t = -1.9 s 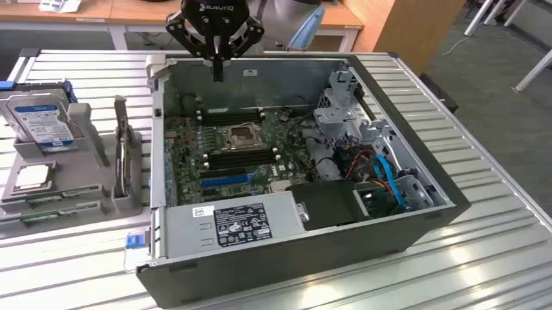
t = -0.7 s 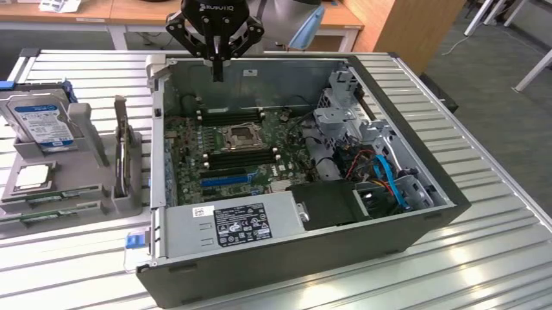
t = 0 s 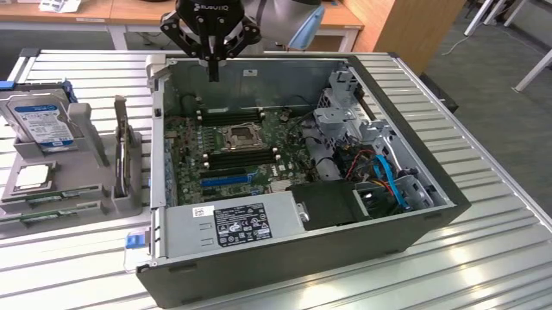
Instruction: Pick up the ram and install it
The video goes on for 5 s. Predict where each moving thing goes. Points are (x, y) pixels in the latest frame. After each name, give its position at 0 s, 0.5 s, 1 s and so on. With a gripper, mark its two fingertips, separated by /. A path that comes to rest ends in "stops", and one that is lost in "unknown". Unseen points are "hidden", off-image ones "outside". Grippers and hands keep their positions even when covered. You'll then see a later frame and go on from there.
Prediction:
gripper: (213, 79)/(213, 79) (208, 79)/(208, 79) (203, 79)/(203, 79) (198, 79)/(198, 79) (193, 80)/(193, 80) (187, 80)/(187, 80) (180, 80)/(180, 80) (171, 81)/(171, 81) (163, 81)/(162, 81) (155, 81)/(155, 81) (146, 82)/(146, 82)

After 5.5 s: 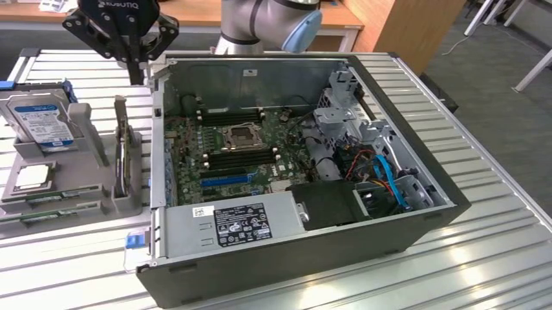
gripper: (138, 82)/(138, 82) (130, 82)/(130, 82) (121, 83)/(121, 83) (113, 83)/(112, 83) (103, 83)/(103, 83) (95, 84)/(94, 84) (89, 84)/(89, 84) (85, 84)/(85, 84) (81, 84)/(80, 84) stops

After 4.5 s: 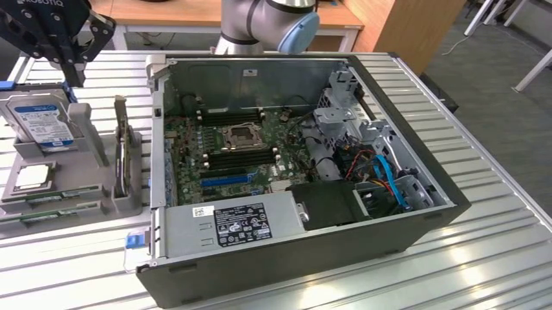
gripper: (80, 84)/(80, 84) (79, 84)/(79, 84) (77, 84)/(77, 84) (76, 84)/(76, 84) (69, 85)/(69, 85) (58, 85)/(58, 85) (47, 85)/(47, 85) (38, 86)/(37, 86) (30, 86)/(29, 86) (22, 86)/(21, 86) (20, 86)/(20, 86)

